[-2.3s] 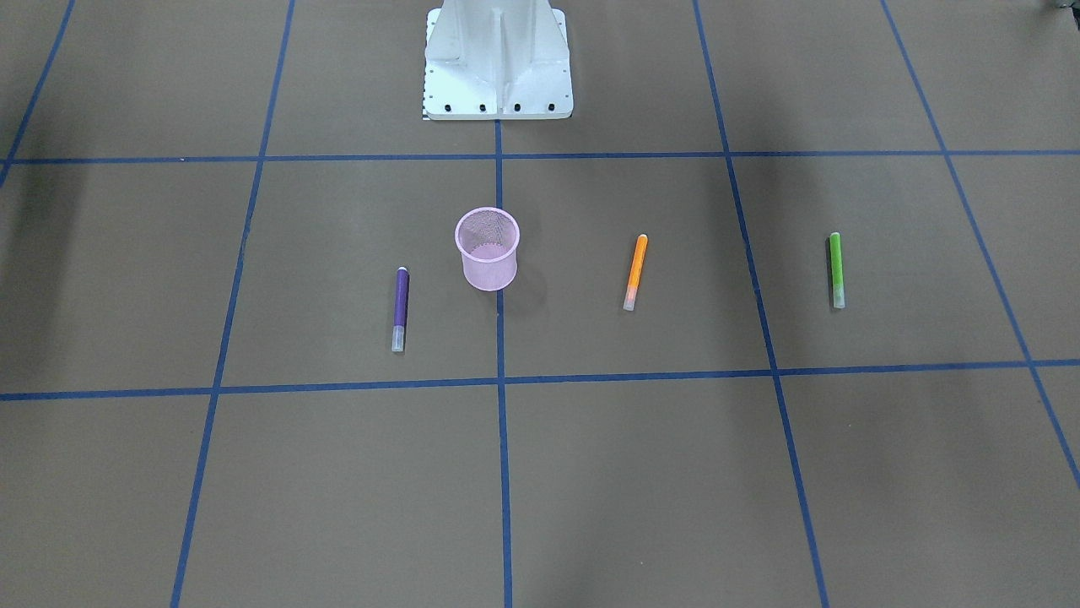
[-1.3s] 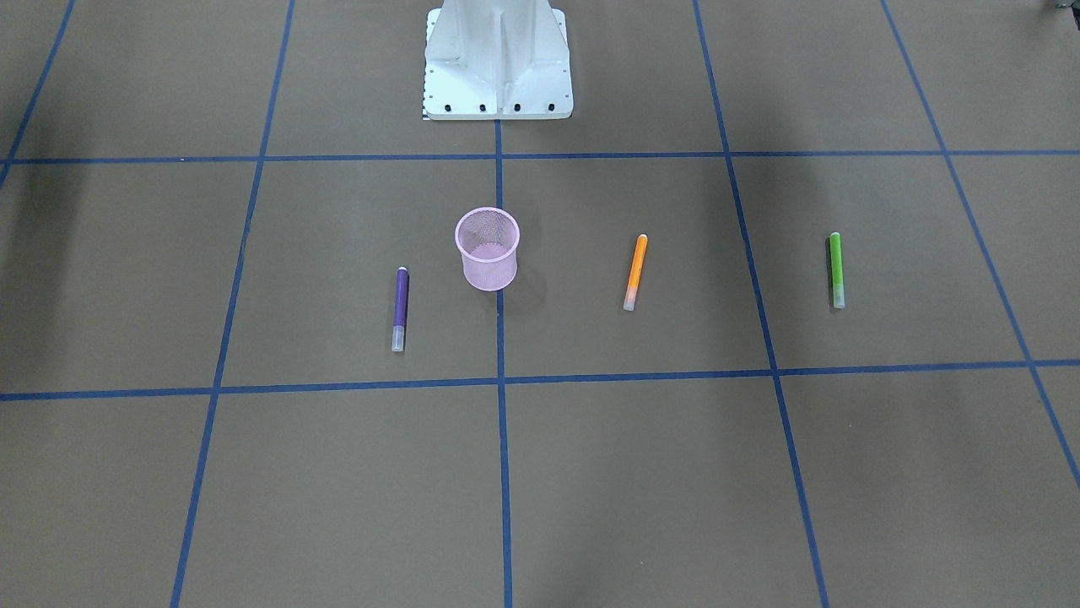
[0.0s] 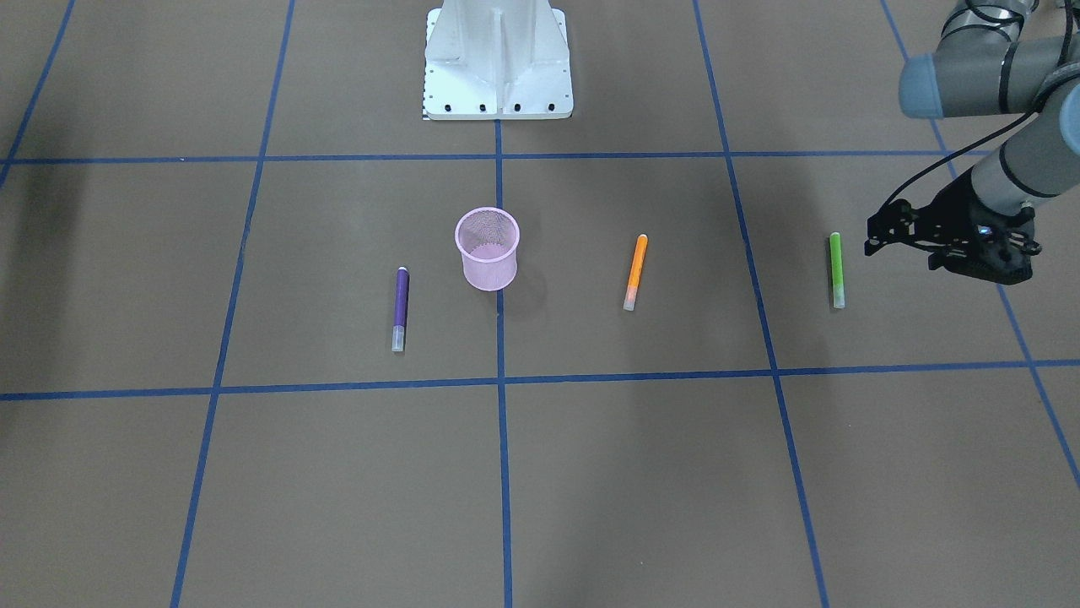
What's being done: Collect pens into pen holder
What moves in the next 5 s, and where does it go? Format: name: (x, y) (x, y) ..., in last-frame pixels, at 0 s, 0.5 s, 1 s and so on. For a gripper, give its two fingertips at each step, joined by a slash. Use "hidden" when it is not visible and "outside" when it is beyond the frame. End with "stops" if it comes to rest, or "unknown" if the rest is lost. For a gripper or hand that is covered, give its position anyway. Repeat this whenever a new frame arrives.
robot's left gripper: (920, 268)/(861, 254) (888, 293)/(832, 281) (878, 301)/(825, 290) (865, 302)/(827, 295) (856, 301)/(826, 295) (854, 302)/(825, 296) (852, 302)/(826, 297) (848, 301)/(825, 296) (843, 300)/(829, 297) (835, 297)/(825, 294) (848, 307)/(837, 304)

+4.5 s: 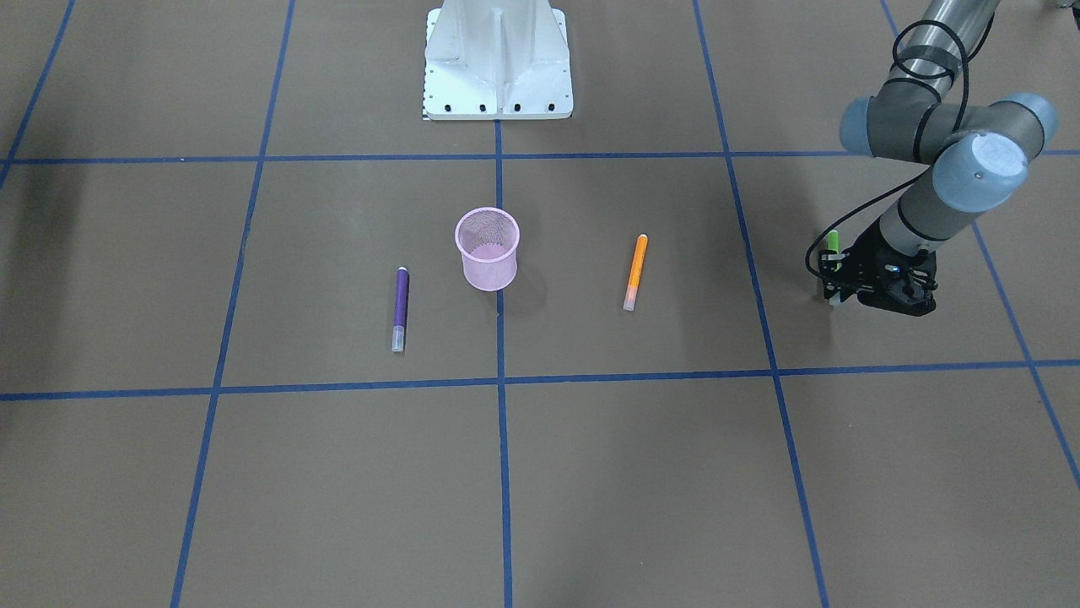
green pen: (834, 269) (838, 277) (843, 284) (844, 289) (842, 290) (840, 290) (838, 291) (829, 293) (813, 297) (796, 301) (785, 304)
robot's left gripper: (835, 297)/(825, 294) (849, 308)/(838, 305) (851, 316)/(840, 314) (848, 319)/(836, 316) (846, 320)/(834, 316) (844, 321)/(833, 317) (842, 321)/(831, 318) (828, 328)/(816, 325) (806, 334)/(795, 332) (800, 336)/(788, 333) (796, 337)/(784, 334)

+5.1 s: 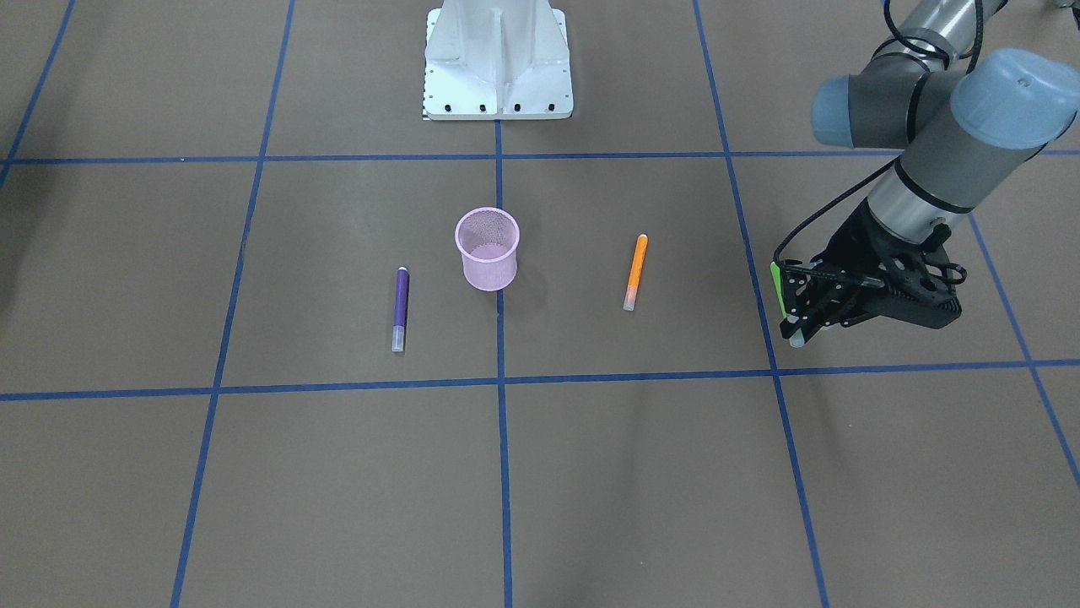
green pen: (785, 304) (727, 294) (626, 272) (535, 252) (496, 242) (492, 250) (488, 258) stops
robot's left gripper: (795, 338)/(783, 335) (759, 340)/(746, 337) (634, 308)/(620, 305) (524, 262)/(511, 258) (502, 260)/(491, 256) (496, 262)/(485, 258) (510, 261)/(468, 245) (536, 264)/(471, 239) (603, 284)/(541, 266) (651, 282)/(593, 267) (662, 284)/(608, 272)
robot's right gripper: outside outside outside outside outside outside outside outside outside (89, 321)/(74, 331) (204, 311)/(191, 321)

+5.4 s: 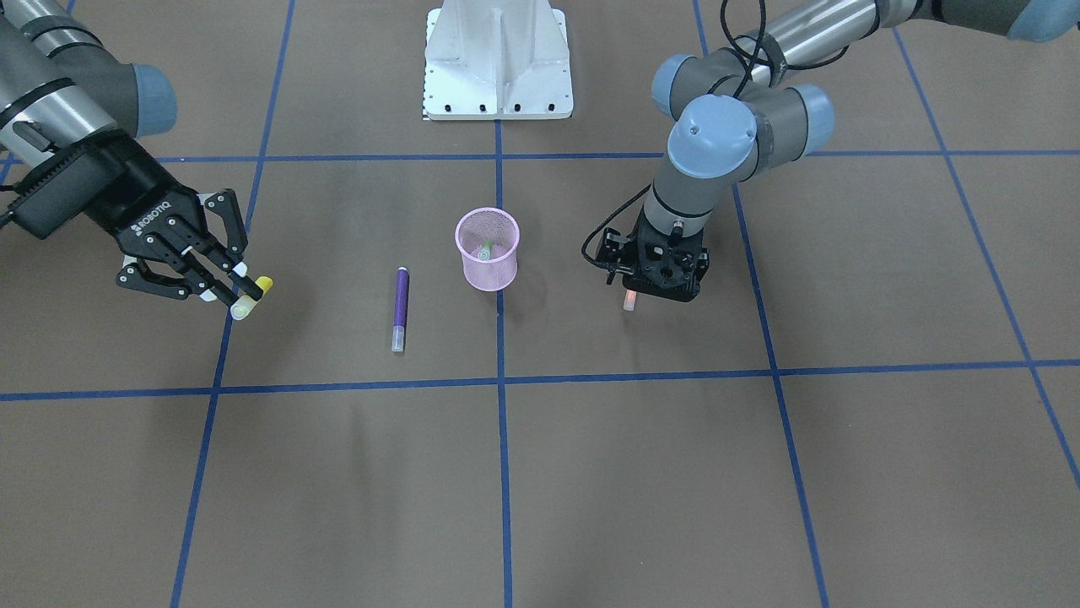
yellow pen: (251, 299) (282, 289) (313, 278) (336, 272) (356, 267) (374, 263) (379, 261) (385, 260) stops
robot's left gripper: (663, 293)/(611, 280) (653, 295)/(606, 284) (647, 294)/(607, 284) (645, 294)/(612, 286) (645, 294)/(615, 286) (644, 294)/(617, 287) stops
robot's right gripper: (254, 302)/(241, 313) (295, 287)/(282, 298) (320, 278)/(308, 289) (338, 273)/(326, 284) (364, 268)/(353, 279) (389, 260)/(379, 272) (400, 258)/(389, 269) stops

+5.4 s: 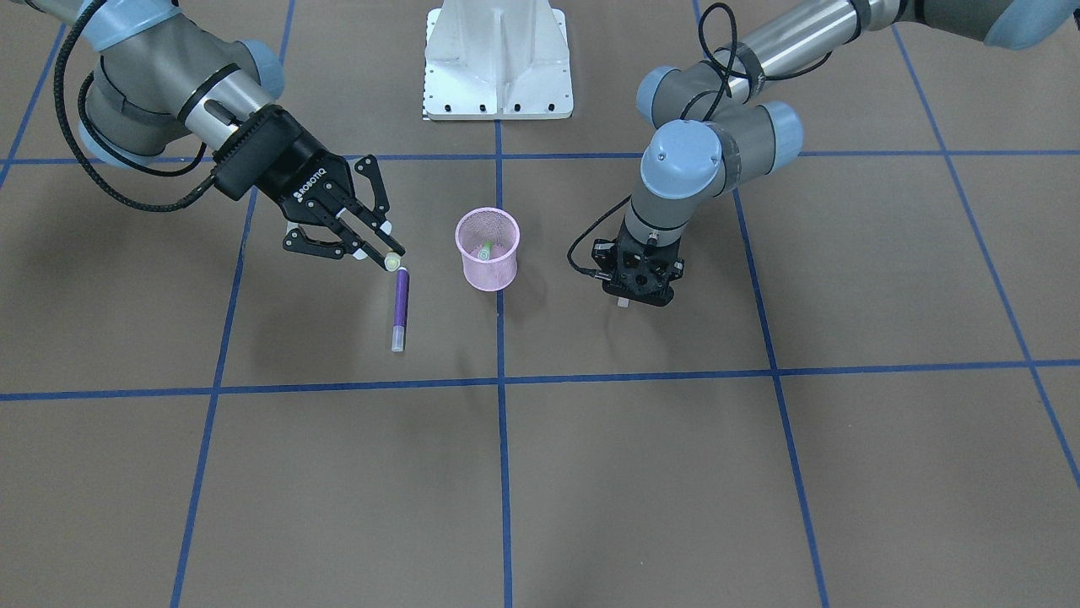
orange pen: (629, 269) (640, 275) (652, 282) (668, 293) (675, 297) (675, 297) (661, 276) (645, 252) (621, 230) (583, 211) (550, 199)
yellow pen: (390, 258) (419, 250) (448, 241) (485, 240) (496, 245) (490, 253) stops
robot's left gripper: (630, 288)/(620, 285) (629, 287)/(619, 285) (652, 303)/(641, 300) (675, 315)/(663, 313) (677, 317)/(665, 314) (677, 317)/(664, 314) (667, 307)/(654, 302) (649, 278)/(636, 272) (638, 253)/(624, 246) (582, 225)/(568, 218) (500, 194)/(489, 187)
robot's right gripper: (405, 256)/(394, 267) (410, 254)/(400, 265) (463, 242)/(452, 253) (509, 231)/(498, 240) (517, 242)/(507, 250) (526, 223)/(491, 252) (487, 236)/(427, 271) (394, 277)/(327, 293) (390, 311)/(326, 311) (411, 322)/(350, 320) (412, 327)/(352, 323)

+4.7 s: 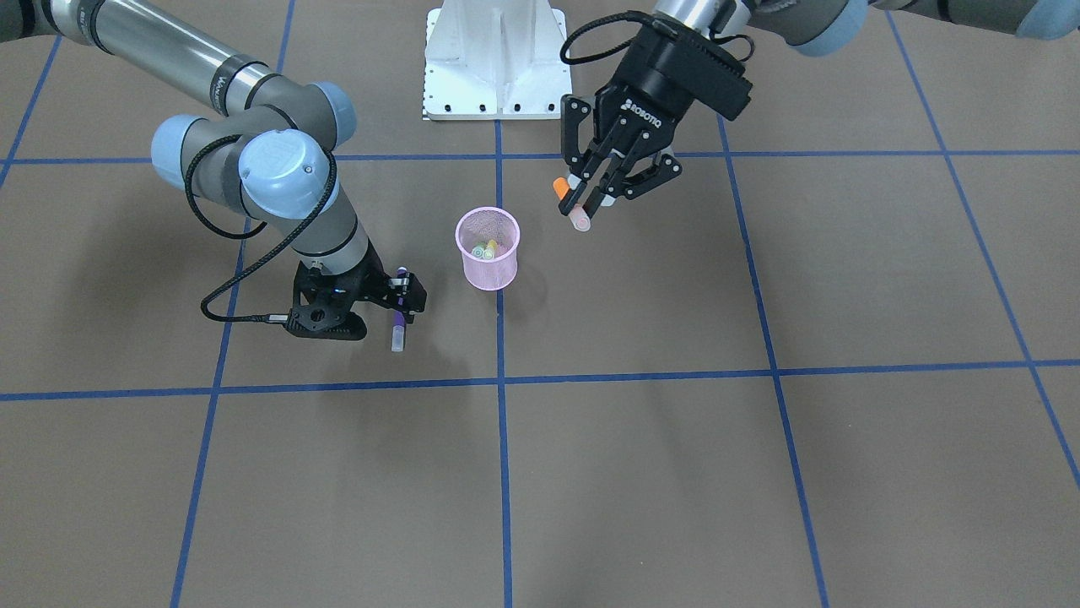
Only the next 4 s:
orange pen: (570, 204) (539, 196) (508, 188) (499, 202) (497, 224) (496, 246) (497, 251) stops
robot's left gripper: (549, 209)/(536, 202) (493, 201)/(482, 193) (491, 200)/(480, 191) (492, 222)/(481, 214) (492, 241)/(481, 233) (505, 267)/(494, 260) (505, 272)/(495, 265) (502, 266)/(491, 259) (511, 268)/(481, 248)

